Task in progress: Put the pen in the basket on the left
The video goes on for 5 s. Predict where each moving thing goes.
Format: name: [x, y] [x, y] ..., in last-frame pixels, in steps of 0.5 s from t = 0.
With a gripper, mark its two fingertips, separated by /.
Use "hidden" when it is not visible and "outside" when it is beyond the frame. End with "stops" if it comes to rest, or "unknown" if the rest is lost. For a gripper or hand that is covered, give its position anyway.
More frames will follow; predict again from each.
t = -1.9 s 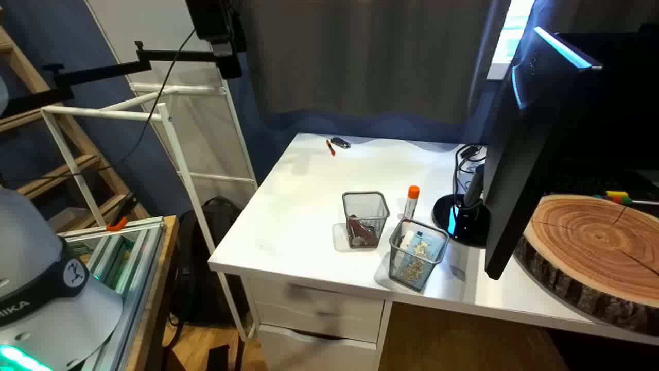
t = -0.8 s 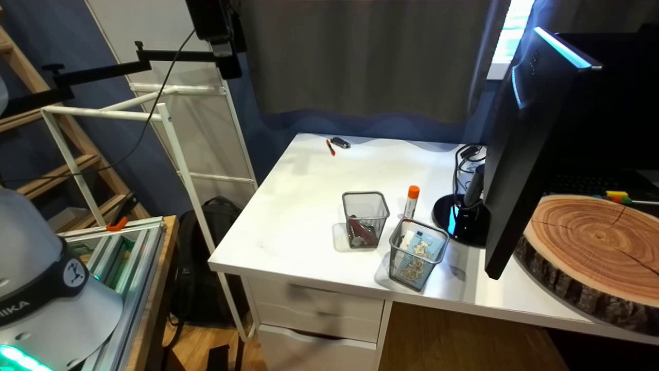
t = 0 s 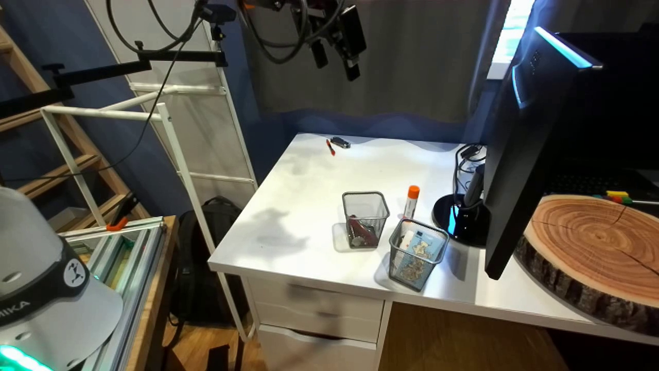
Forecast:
gripper: [355, 78]/[326, 67] [359, 83]/[328, 71] [406, 102]/[368, 92] [398, 95]/[364, 89] [397, 100]/[364, 94] [363, 119]/[337, 112] [360, 124]/[334, 116] [362, 125]/[339, 127] [363, 126]/[342, 131] [369, 133]/[350, 141] [353, 126]/[339, 137]

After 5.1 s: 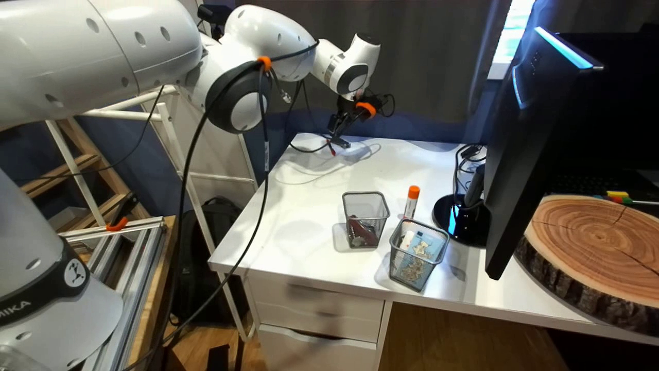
gripper: [348, 125]/[334, 136] [352, 130]/[337, 141] [352, 130]/[337, 143] [353, 136]/[336, 147] [352, 142]/[335, 152] [353, 138]/[335, 148] [333, 137]/[315, 143] [335, 145]/[317, 149] [333, 149]/[324, 151] [332, 150]/[328, 151] [342, 150]/[338, 150]

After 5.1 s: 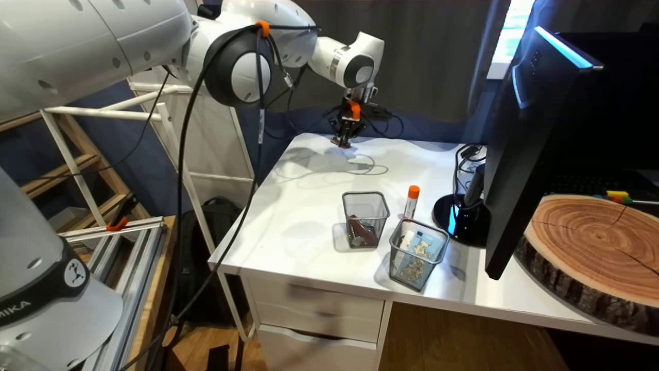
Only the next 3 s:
red pen: [339, 137] [344, 131] [346, 126] [348, 121] [350, 125] [348, 153] [362, 174]
gripper: [345, 146]/[342, 146] [350, 139]/[346, 138] [371, 137]/[366, 137] [359, 115]/[353, 114] [355, 113]/[348, 111] [354, 144]/[348, 143] [371, 166]/[363, 164]

